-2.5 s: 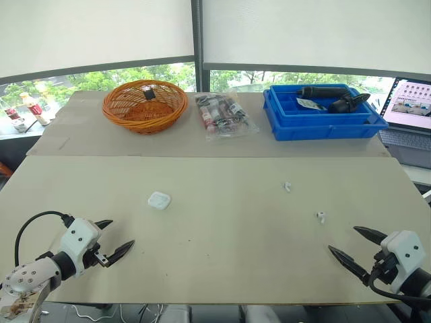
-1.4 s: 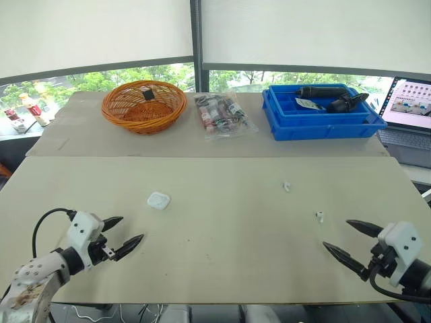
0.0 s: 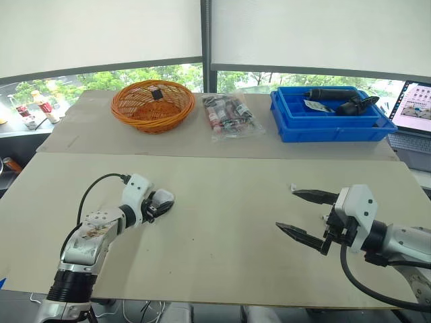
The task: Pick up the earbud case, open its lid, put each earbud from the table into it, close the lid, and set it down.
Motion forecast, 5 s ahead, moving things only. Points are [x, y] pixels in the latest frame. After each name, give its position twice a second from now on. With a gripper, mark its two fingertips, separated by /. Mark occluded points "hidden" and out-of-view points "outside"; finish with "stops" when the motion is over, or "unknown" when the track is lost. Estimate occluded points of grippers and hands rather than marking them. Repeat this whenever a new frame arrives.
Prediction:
white earbud case: [164, 199] [189, 202] [214, 205] [240, 208] [240, 208] [255, 217] [255, 224] [251, 225] [247, 222] stops
left gripper: [156, 191]/[174, 202] [186, 192]/[197, 210] [215, 193]/[220, 218] [244, 194]/[242, 226] [239, 188]/[242, 226] [216, 205]/[219, 236] [240, 210]/[240, 240] [249, 217]/[249, 238] [246, 216]/[247, 232] stops
right gripper: [292, 192]/[275, 223] [273, 199]/[261, 221] [253, 205]/[246, 220] [234, 212]/[232, 218] [234, 212]/[232, 218] [256, 215]/[252, 228] [258, 219]/[254, 233] [255, 218]/[252, 234] [259, 206]/[254, 231] [260, 195]/[254, 228] [255, 191]/[247, 223]

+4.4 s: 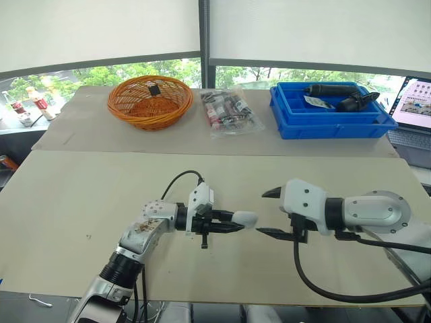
white earbud case: [244, 219] [246, 220] [248, 221] [232, 196] [216, 178] [211, 180] [212, 183] [213, 185] [215, 187] [212, 192] [212, 198]
white earbud: hidden hidden hidden [295, 187] [291, 187] [291, 187] [291, 187] [288, 187] [286, 191] [304, 252] [317, 278]
left gripper: [243, 215]/[245, 227] [244, 215]/[247, 227] [246, 221]/[248, 233] [230, 198]/[234, 207] [215, 180]/[221, 186] [211, 182]/[216, 188] [211, 186]/[217, 192] [212, 187]/[218, 194] [214, 189]/[220, 196] [211, 195]/[217, 203] [211, 201]/[216, 208]
right gripper: [261, 196]/[256, 229] [255, 192]/[247, 225] [259, 184]/[249, 215] [319, 203]/[296, 226] [392, 245]/[355, 255] [382, 238]/[348, 247] [318, 177]/[290, 184] [297, 181]/[278, 187] [288, 190]/[283, 192] [304, 248]/[302, 257] [313, 273]/[315, 284]

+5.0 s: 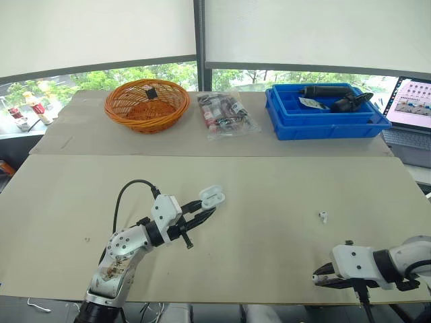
white earbud case: [212, 198] [213, 197] [213, 196] [216, 197] [217, 201] [217, 204] [219, 201] [227, 187] [232, 175] stops
white earbud: [317, 278] [328, 279] [338, 280] [341, 280] [342, 280] hidden hidden [244, 167] hidden hidden hidden
left gripper: [211, 201]/[216, 208] [211, 200]/[217, 207] [212, 199]/[218, 207] [214, 200]/[220, 208] [215, 203]/[221, 211] [215, 206]/[221, 214] [217, 203]/[223, 211] [225, 189]/[231, 196] [231, 177]/[237, 184] stops
right gripper: [313, 273]/[315, 284] [324, 274]/[325, 285] [334, 275]/[336, 285] [335, 265]/[339, 289] [337, 261]/[341, 291] [336, 267]/[339, 287] [325, 254]/[326, 264] [275, 194]/[272, 200] [240, 162]/[233, 165] [233, 162]/[226, 165] [231, 166]/[219, 170]

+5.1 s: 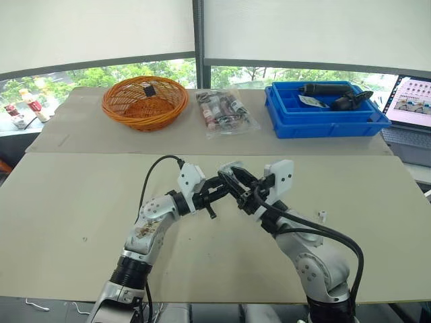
white earbud case: [232, 173] [229, 178] [230, 183] [232, 185] [232, 187] [232, 188] [232, 194] [231, 200] [231, 202] stops
white earbud: hidden [226, 180] [228, 186] [229, 188] [230, 189] [230, 191] [229, 197] [229, 203] [228, 205] stops
white earbud: [323, 215] hidden [325, 217] [324, 217] [327, 218] [325, 222] [329, 243] [333, 265] [336, 274] [338, 276] [339, 277]
left gripper: [230, 175]/[236, 182] [228, 180]/[233, 187] [229, 185]/[234, 193] [230, 187]/[235, 195] [231, 188]/[236, 196] [231, 190]/[236, 198] [230, 196]/[235, 204] [230, 202]/[235, 210] [229, 204]/[235, 212] stops
right gripper: [231, 167]/[218, 172] [301, 186]/[281, 195] [381, 252]/[354, 260] [363, 223]/[332, 230] [335, 215]/[312, 216] [323, 218]/[312, 218] [325, 239]/[319, 243] [327, 260]/[326, 268] [326, 265]/[330, 280] [325, 259]/[332, 283] [326, 258]/[332, 285]

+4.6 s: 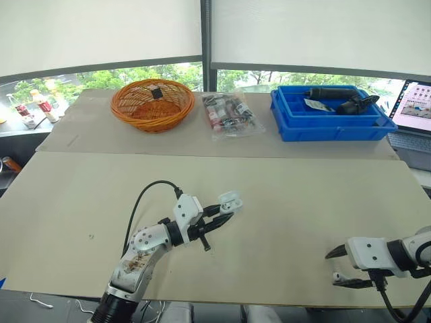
white earbud case: [230, 203] [231, 204] [232, 205] [232, 207] [233, 207] [234, 206] [236, 199] [239, 189] [238, 185] [238, 185] [240, 188]
white earbud: [228, 206] [228, 207] [229, 209] [229, 210] [229, 210] [230, 209] [233, 202] [235, 191] [235, 187] [235, 187] [236, 191]
white earbud: [339, 277] [339, 277] [339, 277] [339, 277] [338, 277] hidden hidden [249, 170] [242, 172] [244, 180] [245, 186]
left gripper: [229, 205]/[234, 213] [230, 206]/[235, 214] [230, 207]/[236, 215] [231, 209]/[236, 217] [231, 209]/[237, 216] [232, 208]/[238, 215] [235, 201]/[240, 209] [238, 190]/[243, 199] [238, 186]/[243, 194] [238, 187]/[243, 195] [239, 190]/[244, 199]
right gripper: [325, 258]/[332, 284] [326, 258]/[332, 285] [328, 259]/[332, 287] [330, 259]/[331, 288] [331, 265]/[332, 286] [327, 258]/[328, 271] [296, 215]/[293, 223] [249, 164]/[242, 170] [244, 166]/[237, 171] [246, 173]/[239, 179] [261, 172]/[250, 182]

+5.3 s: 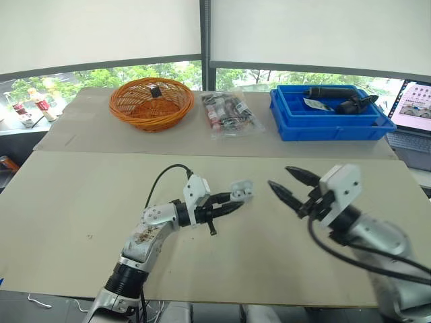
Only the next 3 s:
white earbud case: [242, 192] [252, 200] [263, 209] [268, 216] [267, 219] [260, 214] [253, 209]
white earbud: [238, 194] [248, 201] [257, 208] hidden hidden hidden hidden
white earbud: [247, 192] [258, 201] [268, 210] hidden hidden hidden hidden
left gripper: [240, 194]/[244, 203] [250, 201]/[254, 211] [261, 209]/[264, 219] [266, 214]/[268, 225] [258, 213]/[262, 227] [237, 204]/[242, 223] [216, 196]/[223, 219]
right gripper: [286, 168]/[268, 181] [282, 180]/[271, 189] [278, 193]/[273, 198] [274, 202]/[271, 205] [274, 205]/[270, 210] [280, 205]/[275, 215] [286, 205]/[279, 221]

